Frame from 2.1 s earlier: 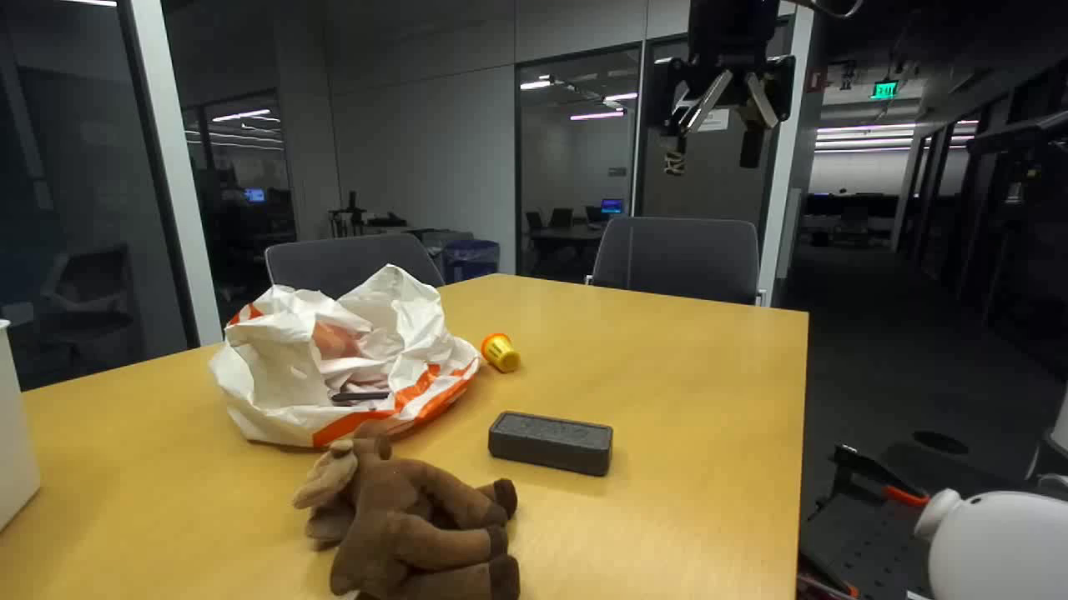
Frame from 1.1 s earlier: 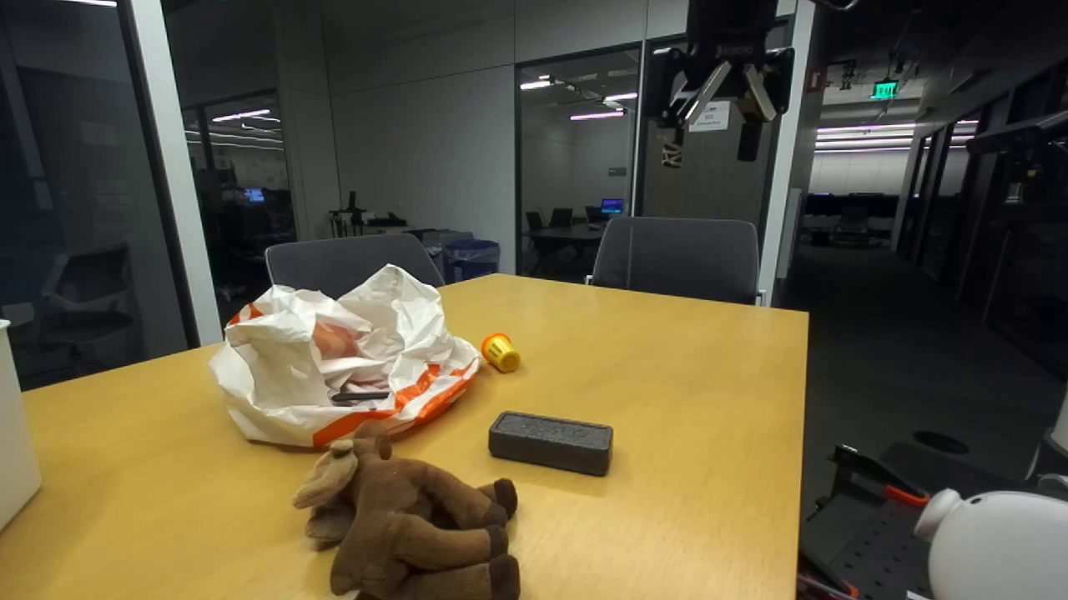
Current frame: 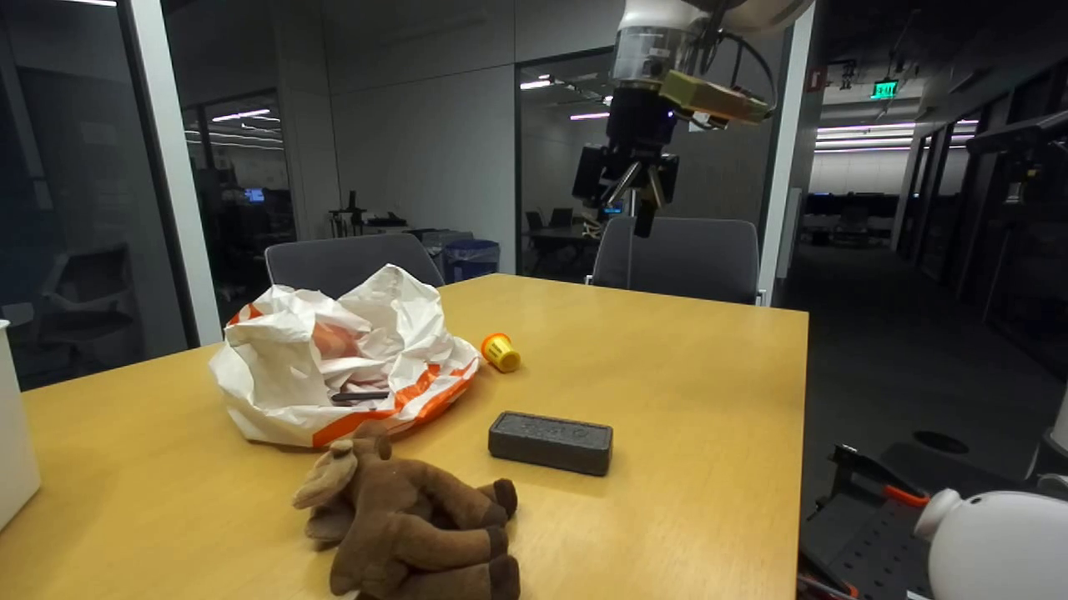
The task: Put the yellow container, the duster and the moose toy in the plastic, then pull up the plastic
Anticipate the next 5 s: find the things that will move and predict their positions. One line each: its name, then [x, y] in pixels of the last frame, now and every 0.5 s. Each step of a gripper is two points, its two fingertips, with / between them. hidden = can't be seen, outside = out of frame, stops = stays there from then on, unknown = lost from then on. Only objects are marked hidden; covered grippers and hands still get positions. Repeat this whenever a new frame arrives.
yellow container with orange lid: [501, 352] [501, 352] [501, 352] [501, 352] [501, 352] [501, 352] [504, 348] [506, 342] [461, 326] [415, 309] [373, 308]
gripper: [641, 236]/[594, 239] [583, 273]/[544, 278] [565, 292]/[528, 299] [562, 308]/[526, 316] [544, 329]/[511, 338] [520, 348]/[487, 358] [508, 355]/[489, 361] [510, 346]/[491, 354] [448, 318]/[431, 334] [396, 296]/[385, 315] [363, 301]/[351, 316]

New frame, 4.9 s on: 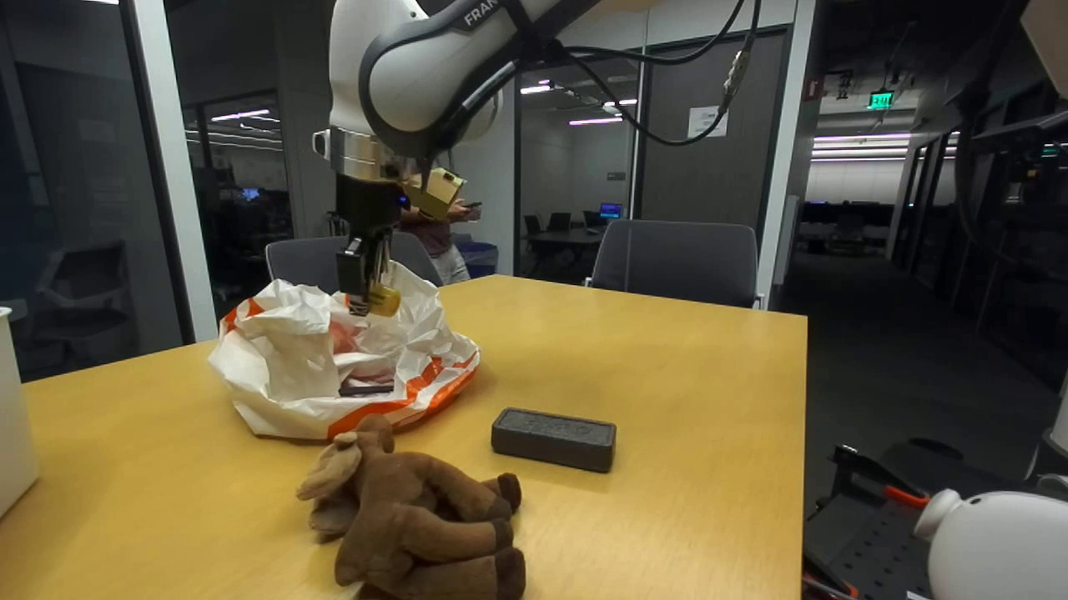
yellow container with orange lid: [376, 298] [357, 369] [352, 375] stops
dark grey duster: [552, 440] [552, 440] [552, 440] [552, 440] [552, 440] [552, 440] [552, 431] [523, 371] [451, 311] [382, 323] [357, 350]
gripper: [370, 299]/[359, 315] [359, 287]/[332, 308] [413, 299]/[371, 312] [493, 318]/[453, 332] [505, 349]/[465, 367] [553, 414]/[519, 442] [577, 440]/[560, 461] [545, 368]/[534, 391] [471, 306]/[458, 327] [396, 319]/[381, 338] [362, 322]/[333, 344]

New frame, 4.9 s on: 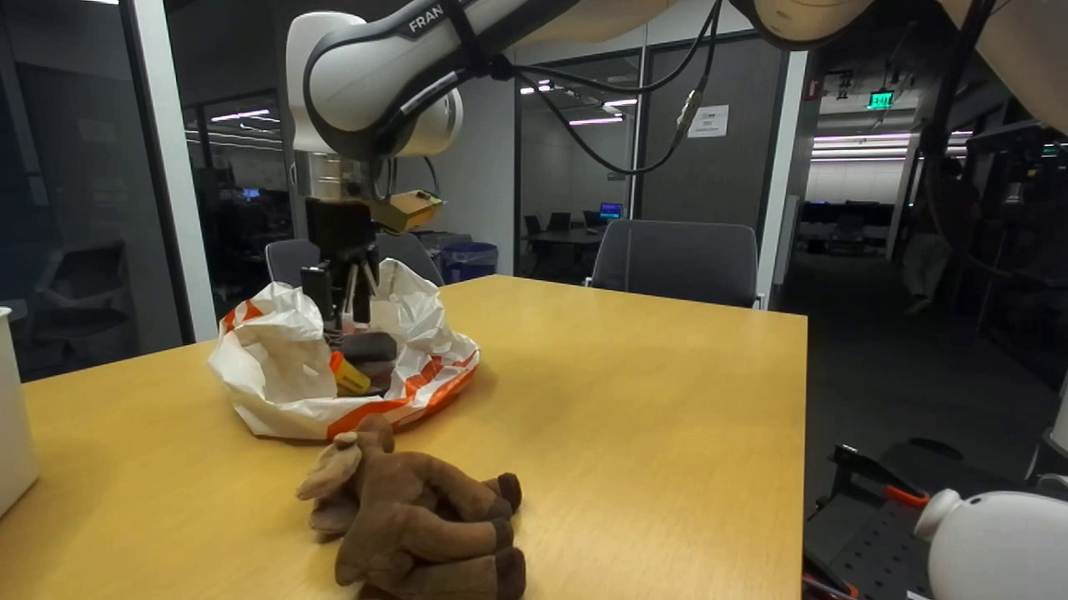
brown plush moose: [409, 518] [409, 518] [409, 518] [408, 519] [407, 518] [410, 507] [391, 442] [390, 329] [400, 246] [384, 274] [383, 333]
gripper: [361, 324]/[336, 344] [386, 318]/[346, 343] [478, 340]/[437, 362] [489, 467]/[459, 496] [450, 506]/[432, 540] [448, 512]/[443, 521] [413, 460]/[408, 465] [422, 324]/[418, 329] [427, 243]/[424, 248] [399, 267]/[395, 272] [402, 342]/[398, 346]

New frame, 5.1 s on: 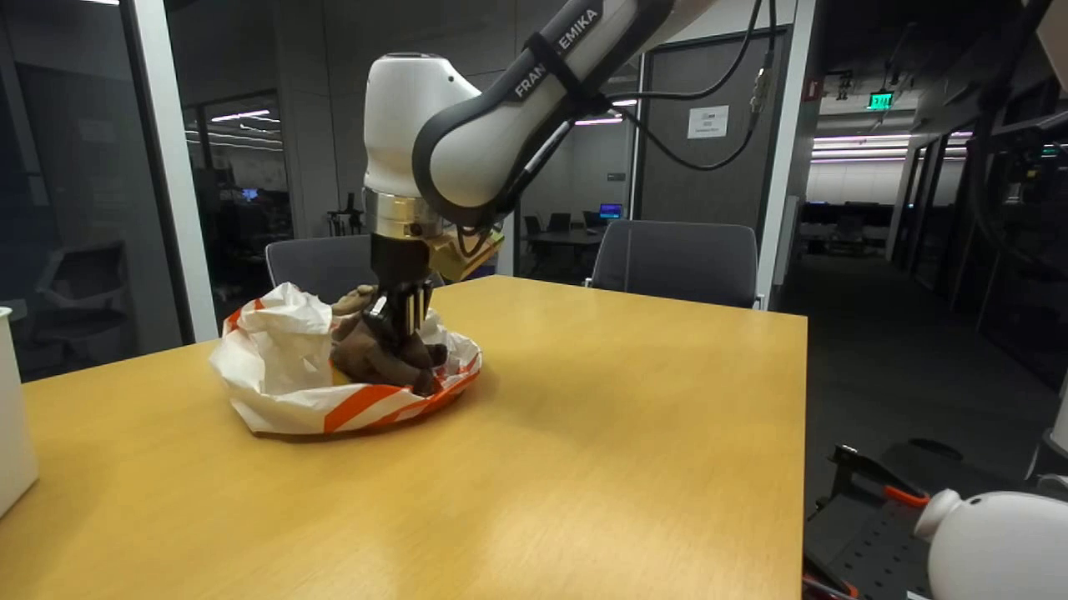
yellow container with orange lid: [349, 378] [310, 393] hidden hidden hidden hidden hidden hidden hidden hidden hidden
brown plush moose: [384, 342] [345, 355] [313, 351] [294, 360] stops
white and orange plastic bag: [342, 363] [299, 380] [283, 384] stops
gripper: [401, 354]/[397, 357] [360, 370]/[357, 374] [325, 366]/[321, 371] [317, 362]/[297, 383] [343, 275]/[298, 304] [419, 249]/[370, 258] [439, 291]/[394, 296] [416, 321]/[370, 334] [407, 336]/[362, 354] [375, 357]/[350, 369] [373, 353]/[366, 358]

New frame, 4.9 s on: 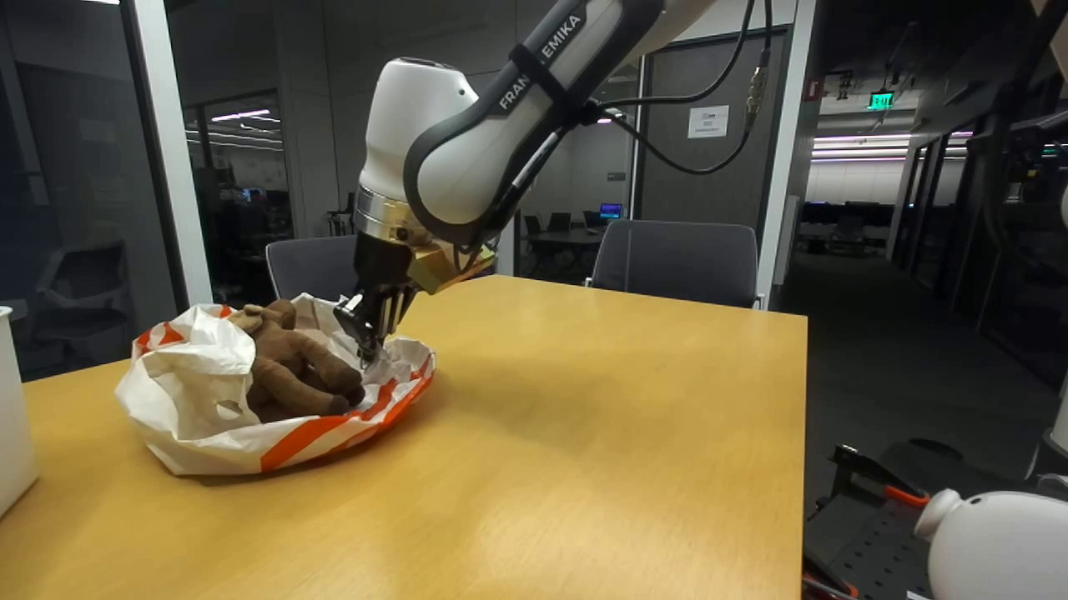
white and orange plastic bag: [275, 388] [278, 387] [291, 385] [305, 383] [317, 382] stops
gripper: [372, 354]/[365, 359] [397, 340]/[389, 346] [433, 300]/[422, 306] [496, 236]/[486, 242] [477, 229]/[453, 240] [422, 263]/[365, 273] [356, 318]/[284, 331] [250, 350]/[161, 382] [233, 360]/[163, 394] [186, 394]/[159, 408] [228, 340]/[215, 350]

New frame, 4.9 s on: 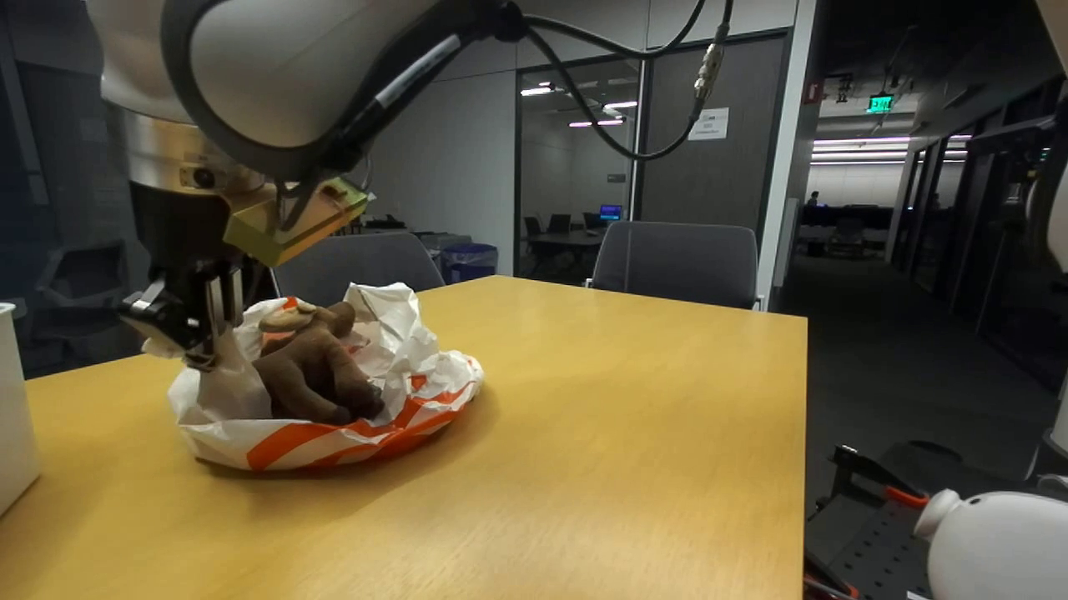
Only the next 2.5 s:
brown plush moose: [312, 365] [330, 363] [348, 362] stops
gripper: [216, 355]/[203, 366] [279, 269]/[269, 277] [311, 258]/[300, 267] [380, 289]/[361, 308] [396, 273]/[345, 317] [377, 207]/[302, 240]

